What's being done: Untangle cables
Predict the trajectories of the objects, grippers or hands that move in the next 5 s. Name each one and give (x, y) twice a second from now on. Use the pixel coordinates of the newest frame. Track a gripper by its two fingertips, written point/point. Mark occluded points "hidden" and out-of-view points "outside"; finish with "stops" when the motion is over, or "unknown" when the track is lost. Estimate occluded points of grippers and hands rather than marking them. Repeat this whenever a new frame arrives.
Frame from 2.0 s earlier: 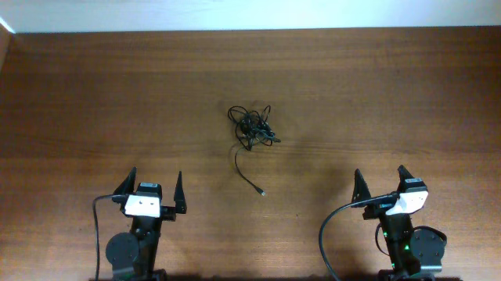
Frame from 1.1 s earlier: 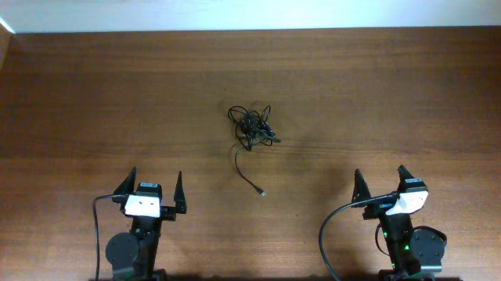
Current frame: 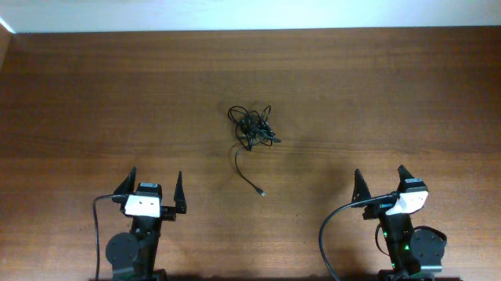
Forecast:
tangled black cables: (252, 131) (252, 131) (252, 131) (252, 131) (252, 131) (252, 131) (252, 131) (253, 135) (258, 135) (265, 131) (273, 127)
robot's left gripper: (135, 170)/(178, 173) (135, 170)/(178, 173) (135, 169)/(177, 172) (130, 165)/(174, 168) (125, 111)/(170, 120) (174, 77)/(210, 89) (230, 112)/(251, 109) (250, 129)/(260, 126) (251, 139)/(256, 138) (275, 108)/(275, 108) (272, 93)/(272, 93)
robot's right gripper: (359, 171)/(399, 167) (359, 171)/(399, 167) (357, 171)/(398, 167) (360, 171)/(401, 164) (378, 166)/(427, 157) (361, 125)/(403, 124) (346, 127)/(383, 130) (346, 130)/(383, 133) (345, 132)/(381, 136) (333, 121)/(365, 127) (307, 117)/(331, 125)

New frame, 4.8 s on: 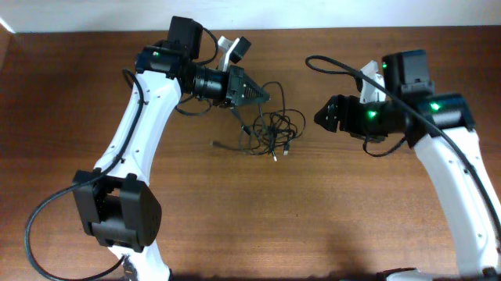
tangled black cables: (269, 128) (278, 126) (286, 124) (284, 127) (298, 130) (302, 152) (304, 165) (304, 165) (304, 165) (300, 159) (299, 149)
robot's left gripper: (267, 97)/(267, 97) (271, 75)/(271, 75) (270, 74)/(270, 74) (201, 97)/(201, 97) (192, 100)/(194, 101) (207, 111)/(235, 119) (297, 139)/(312, 147) (308, 159)/(319, 166) (290, 155)/(299, 159) (298, 163)/(311, 167) (303, 142)/(303, 142)
robot's right gripper: (317, 118)/(344, 125) (302, 103)/(321, 106) (298, 115)/(298, 115) (331, 141)/(331, 141) (392, 157)/(392, 157) (304, 149)/(333, 153) (373, 125)/(406, 146) stops

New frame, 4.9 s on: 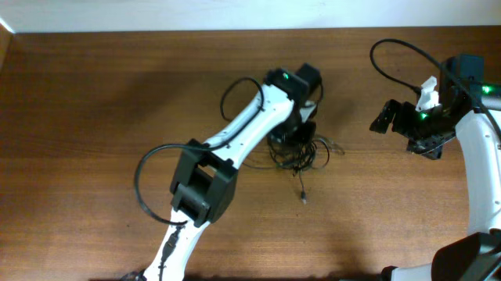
tangled black cables: (297, 154) (307, 119) (294, 103) (289, 120) (278, 125) (270, 129) (269, 127) (269, 113) (294, 97) (306, 86) (289, 92)
robot's left gripper: (297, 154)/(297, 154) (315, 107)/(315, 107) (264, 67)/(264, 67) (227, 94)/(227, 94) (252, 133)/(270, 136) (263, 79)/(284, 90) (251, 103)/(262, 110) (255, 106)/(255, 106) (300, 72)/(300, 72) (308, 64)/(308, 64) (252, 66)/(252, 66)
robot's right gripper: (372, 128)/(407, 147) (330, 116)/(355, 127) (342, 133)/(342, 134) (365, 162)/(366, 162) (337, 113)/(364, 127) (340, 114)/(369, 128) (341, 116)/(372, 130) (341, 116)/(372, 130) (320, 88)/(344, 101) (311, 63)/(327, 73) (349, 114)/(349, 114)

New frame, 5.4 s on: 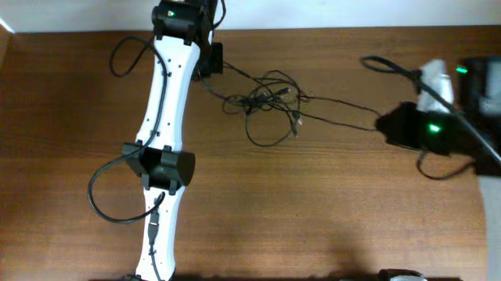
tangled black cables: (268, 103) (263, 128) (243, 128) (229, 125) (226, 126) (227, 125) (233, 112) (257, 106) (290, 112) (287, 113) (249, 115)
robot's left gripper: (204, 72)/(204, 72) (216, 87)/(216, 87) (223, 68)/(260, 78) (210, 91)/(239, 93) (229, 109)/(241, 116) (236, 112)/(242, 116) (235, 116)/(235, 116) (257, 74)/(257, 74) (288, 63)/(288, 63) (241, 29)/(241, 29) outside
robot's right gripper: (378, 124)/(378, 124) (452, 155)/(453, 156) (428, 149)/(457, 164) (396, 137)/(425, 147) (396, 131)/(423, 142) (396, 131)/(424, 143) (396, 131)/(424, 143) (343, 109)/(369, 113) (308, 93)/(310, 94) (334, 82)/(341, 86) (294, 85)/(314, 93)

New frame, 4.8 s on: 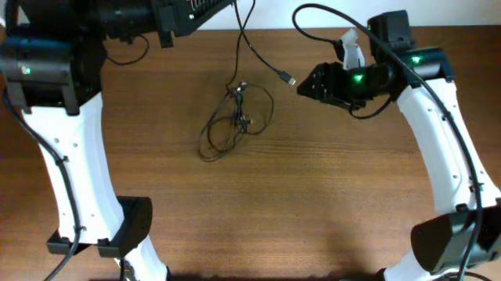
tangled black cables: (238, 113) (265, 118) (246, 110) (239, 110) (239, 115) (263, 128) (284, 137) (278, 136) (277, 136) (296, 137) (325, 134)
robot's left gripper: outside outside outside outside outside outside (199, 78)/(217, 77) (203, 90)/(227, 96) (266, 107)/(279, 111) (280, 112)/(280, 112) (264, 97)/(279, 100)
robot's right gripper: (300, 90)/(321, 98) (274, 84)/(294, 89) (252, 116)/(273, 118) (254, 88)/(268, 94) (246, 107)/(259, 114) (251, 128)/(251, 129) (290, 120)/(290, 120) (282, 114)/(282, 114) (283, 115)/(283, 115) (303, 111)/(303, 111) (337, 106)/(337, 106)

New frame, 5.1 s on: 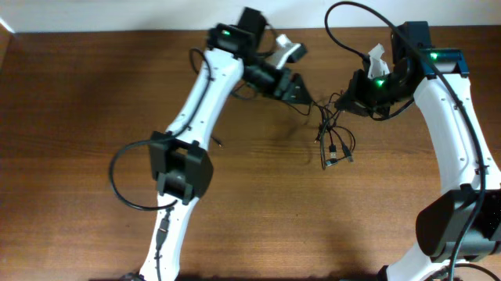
tangled black cables: (330, 133) (331, 133) (302, 125) (250, 110) (233, 104) (248, 93) (249, 106) (254, 107) (268, 107) (285, 111) (308, 127)
robot's left gripper: (292, 97)/(307, 100) (317, 109)/(331, 101) (325, 105)/(332, 101) (244, 96)/(244, 96) (222, 89)/(222, 89) (254, 36)/(254, 36) (255, 35)/(255, 35) (255, 36)/(255, 36) (253, 38)/(253, 38) (185, 56)/(185, 56) (177, 53)/(204, 51)
robot's right gripper: (337, 105)/(337, 105) (337, 106)/(337, 106) (335, 106)/(335, 106) (337, 110)/(337, 110) (354, 104)/(369, 112) (291, 90)/(305, 96) (261, 102)/(270, 109) (258, 103)/(266, 116) (261, 115)/(261, 115) (328, 94)/(329, 94) (323, 99)/(323, 99)

